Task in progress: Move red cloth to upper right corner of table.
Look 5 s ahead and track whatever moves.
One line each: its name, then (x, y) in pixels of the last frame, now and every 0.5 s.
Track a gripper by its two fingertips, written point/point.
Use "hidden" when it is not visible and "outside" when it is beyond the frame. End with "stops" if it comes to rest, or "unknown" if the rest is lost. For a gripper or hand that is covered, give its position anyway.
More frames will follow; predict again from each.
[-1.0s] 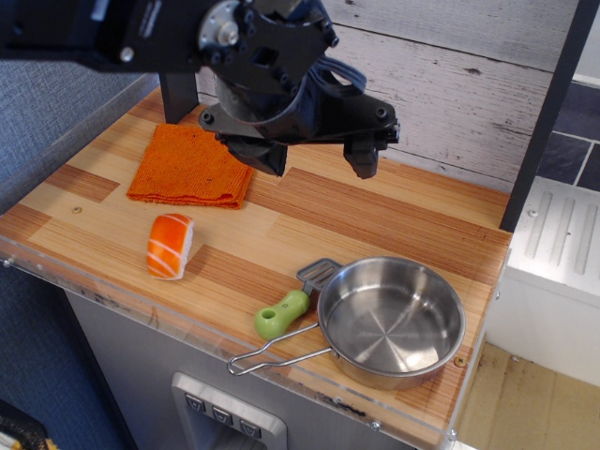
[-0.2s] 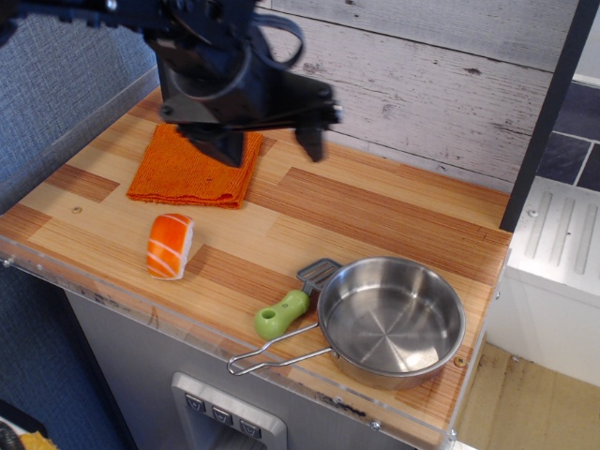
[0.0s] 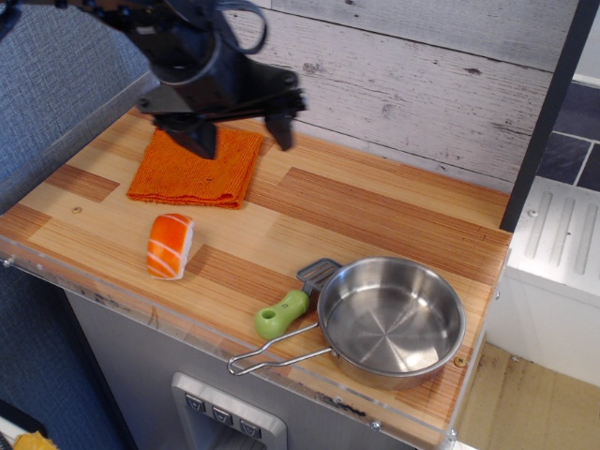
orange-red folded cloth: (197, 166) (197, 166) (197, 166) (199, 166) (210, 166) (231, 167) (293, 170) (356, 174) (429, 189) (429, 204) (425, 233)
black robot gripper: (209, 158)/(286, 150) (167, 154)/(235, 148) (132, 152)/(194, 146) (144, 160)/(203, 154) (179, 168)/(236, 164) (219, 175)/(276, 172) (282, 175)/(340, 177) (345, 176)/(404, 182) (420, 191)/(484, 202) (415, 210)/(481, 223) (408, 236)/(479, 250)

